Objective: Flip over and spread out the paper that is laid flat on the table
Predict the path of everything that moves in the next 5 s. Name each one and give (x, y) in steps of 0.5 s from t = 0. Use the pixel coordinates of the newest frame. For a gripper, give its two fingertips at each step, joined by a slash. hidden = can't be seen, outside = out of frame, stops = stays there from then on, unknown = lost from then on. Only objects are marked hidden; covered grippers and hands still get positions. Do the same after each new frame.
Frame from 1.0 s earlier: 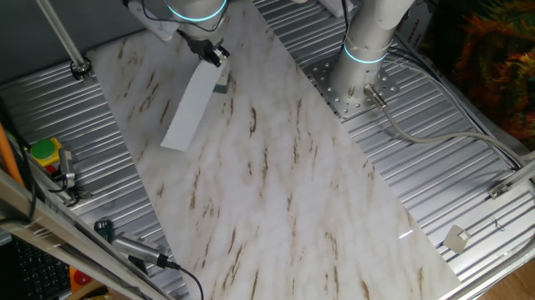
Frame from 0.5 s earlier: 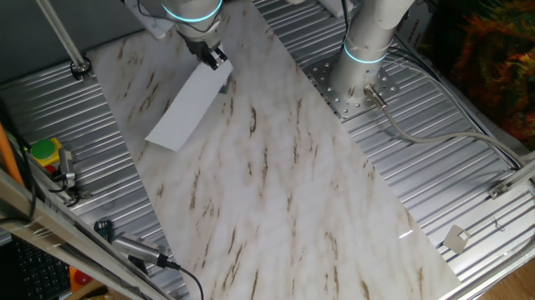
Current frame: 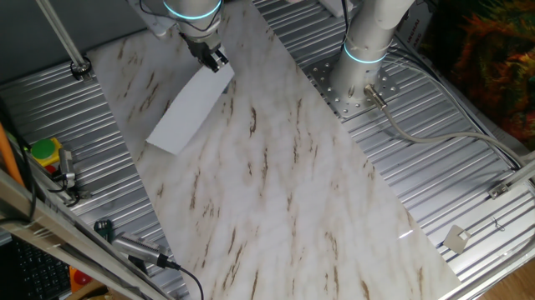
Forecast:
white sheet of paper: (190, 109) (197, 109) (201, 111) (202, 111) (203, 110) (205, 115) (210, 125) (205, 131) (202, 139) (194, 146) (186, 149)
gripper: (206, 65)/(206, 65) (209, 70)/(209, 70) (211, 75)/(211, 75) (211, 76)/(211, 76) (213, 75)/(213, 75) (218, 83)/(218, 83) (220, 100)/(220, 100) (220, 110)/(220, 110) (220, 124)/(220, 124) (219, 130)/(219, 130) (219, 130)/(219, 130)

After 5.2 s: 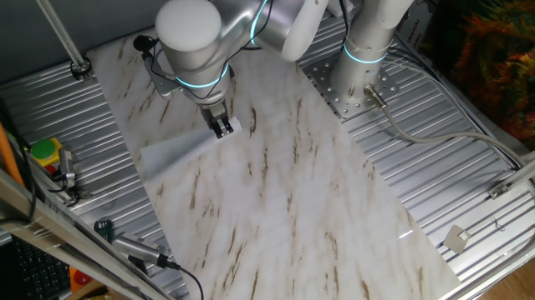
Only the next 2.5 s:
white sheet of paper: (182, 150) (172, 141) stops
gripper: (219, 130)/(219, 130) (221, 134)/(217, 126) (224, 138)/(214, 121) stops

